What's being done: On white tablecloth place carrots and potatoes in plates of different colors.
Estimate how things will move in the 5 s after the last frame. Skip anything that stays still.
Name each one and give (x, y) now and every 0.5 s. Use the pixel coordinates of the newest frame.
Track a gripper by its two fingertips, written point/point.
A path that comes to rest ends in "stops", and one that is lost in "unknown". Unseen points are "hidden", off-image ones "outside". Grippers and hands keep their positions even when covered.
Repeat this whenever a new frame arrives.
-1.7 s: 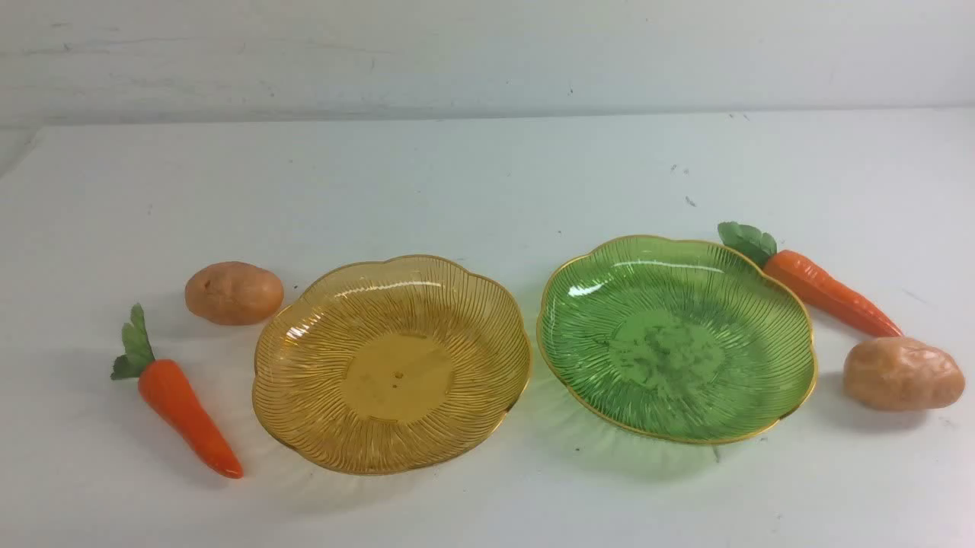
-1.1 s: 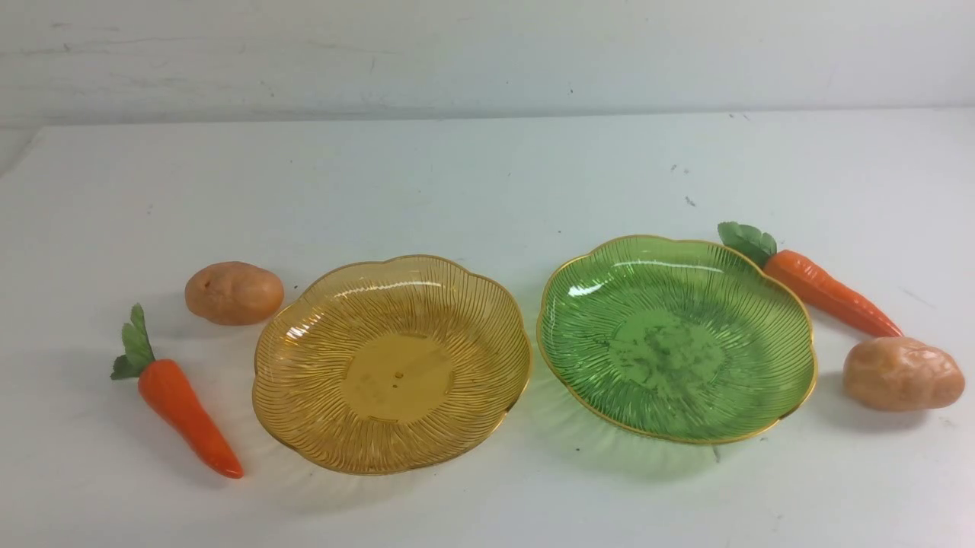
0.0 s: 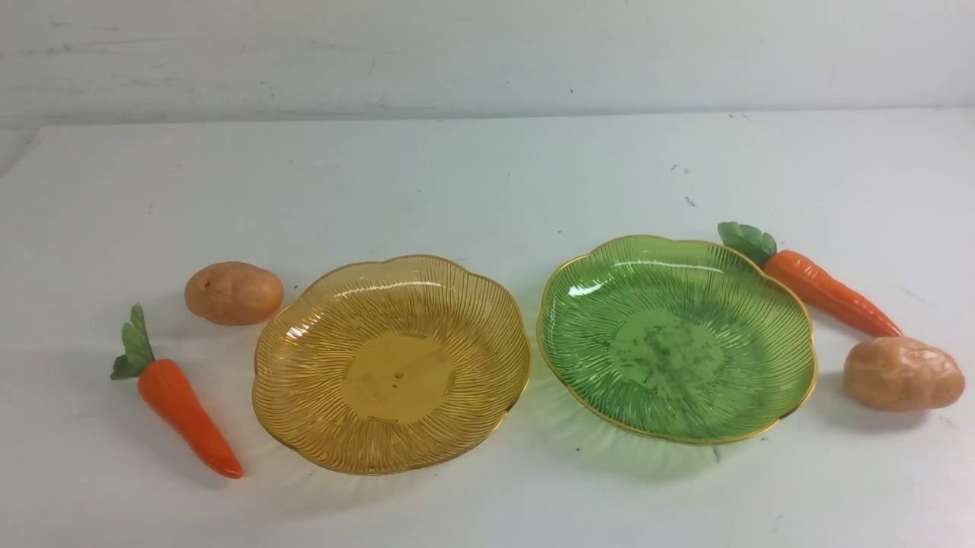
orange carrot with green leaves: (812, 282) (812, 282) (812, 282) (812, 282) (812, 282) (802, 234) (784, 154) (767, 74) (608, 188) (414, 350) (417, 352)
robot's right gripper: outside outside outside (872, 317)/(873, 317) (856, 292)/(857, 292) (835, 310)/(863, 301) (830, 342)/(866, 321) (843, 152)/(871, 144) (503, 310)/(526, 302) (438, 356)/(498, 314) (692, 198)/(698, 195)

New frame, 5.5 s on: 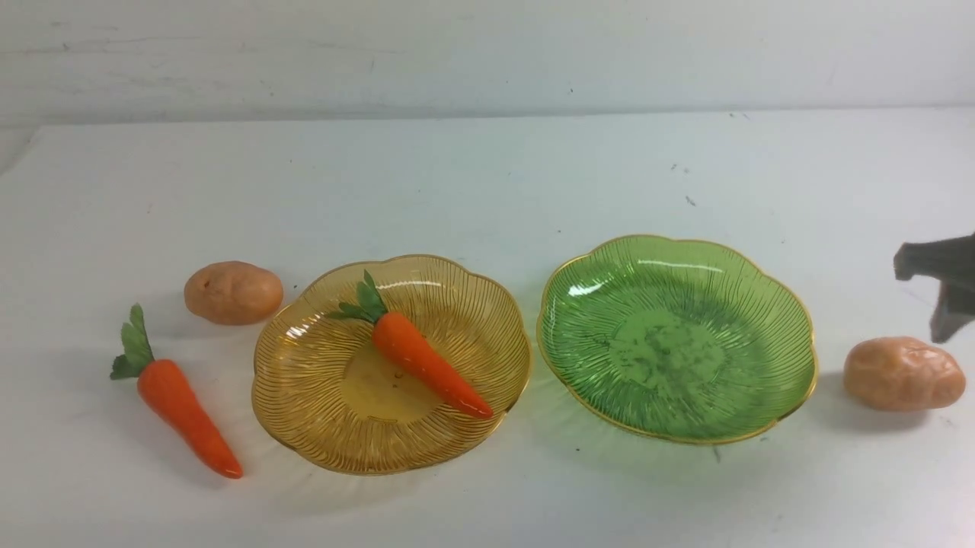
brown potato: (903, 373) (903, 373) (903, 375) (912, 348) (851, 285) (730, 278) (712, 325) (692, 325) (679, 327) (680, 330) (663, 327)
robot's left gripper: outside outside outside outside outside outside outside outside outside (30, 452)/(30, 452) (160, 500)/(161, 500)
robot's right gripper: (937, 337)/outside (919, 348)/outside (873, 375)/(925, 434) (885, 346)/(954, 385) (714, 253)/(781, 260) (675, 312)/(734, 291) (680, 321)/(750, 287) (646, 230)/(689, 219) (960, 276)/(961, 276) outside outside

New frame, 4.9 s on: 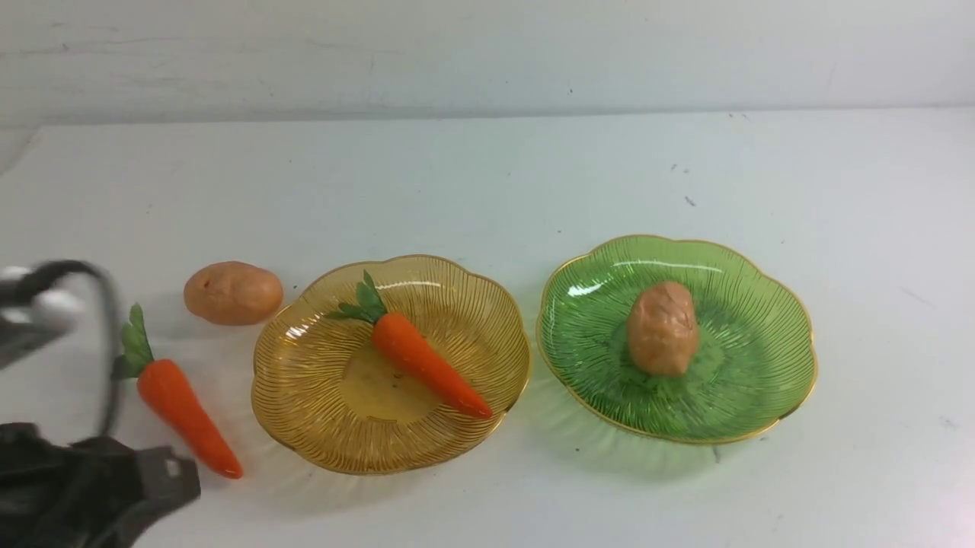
orange carrot with green leaves: (174, 399) (174, 399) (174, 399) (172, 402) (254, 369) (360, 330) (335, 365) stops
brown potato: (233, 292) (233, 292) (233, 292) (233, 292) (233, 292) (233, 292) (235, 291) (235, 291) (237, 287) (236, 264) (281, 213)
robot's left gripper: (170, 519)/(170, 519) (194, 424)/(196, 424) (136, 405)/(165, 401) (137, 434)/(208, 416) (173, 329)/(199, 324) (329, 309)/(378, 301) (213, 230)/(227, 225) (227, 291)/(260, 258) (232, 312)/(265, 255) (203, 214)/(238, 187) (566, 278)/(615, 271)

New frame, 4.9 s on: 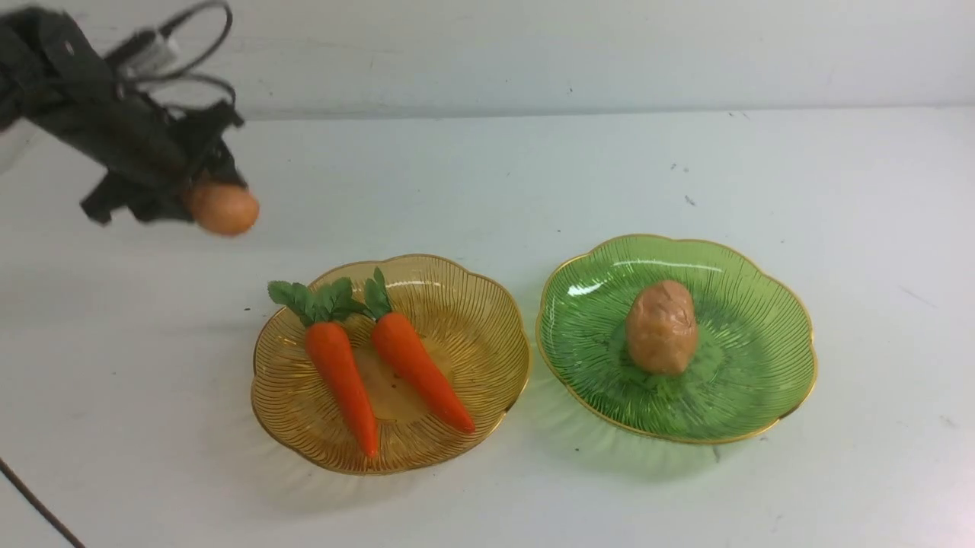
brown potato: (663, 327) (663, 327) (666, 326) (704, 321) (689, 326) stops
brown potato: (215, 205) (547, 241) (597, 352) (614, 326) (603, 339) (603, 350) stops
robot's left gripper: (521, 232)/(565, 221) (571, 332)/(645, 326) (583, 243)/(636, 238) (554, 184)/(554, 184) (558, 186)/(558, 186) (506, 150)/(506, 150) (451, 18)/(451, 18) (363, 123)/(363, 123) (108, 302)/(108, 302) outside outside

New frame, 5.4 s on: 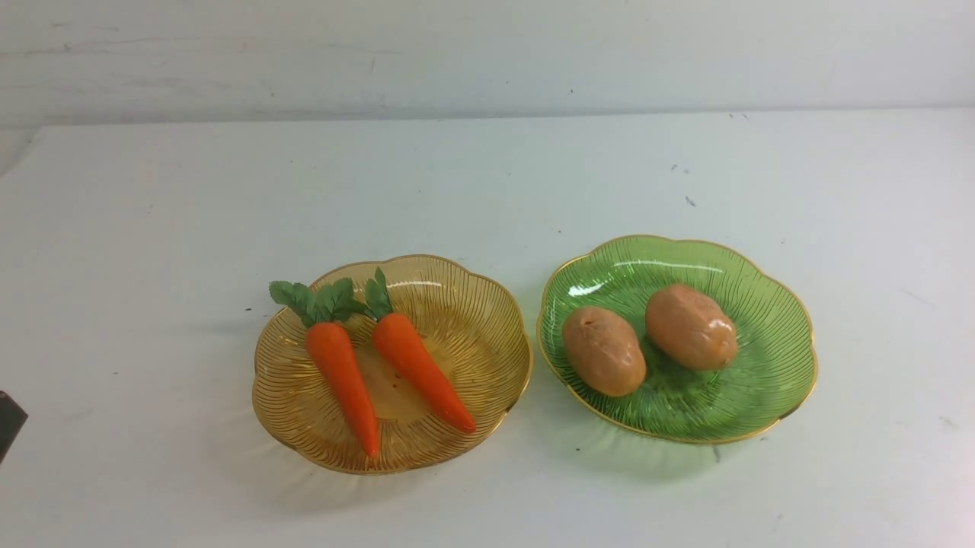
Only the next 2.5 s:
robot's left gripper: (5, 412)/(5, 412) (120, 527)/(120, 527) outside outside stops

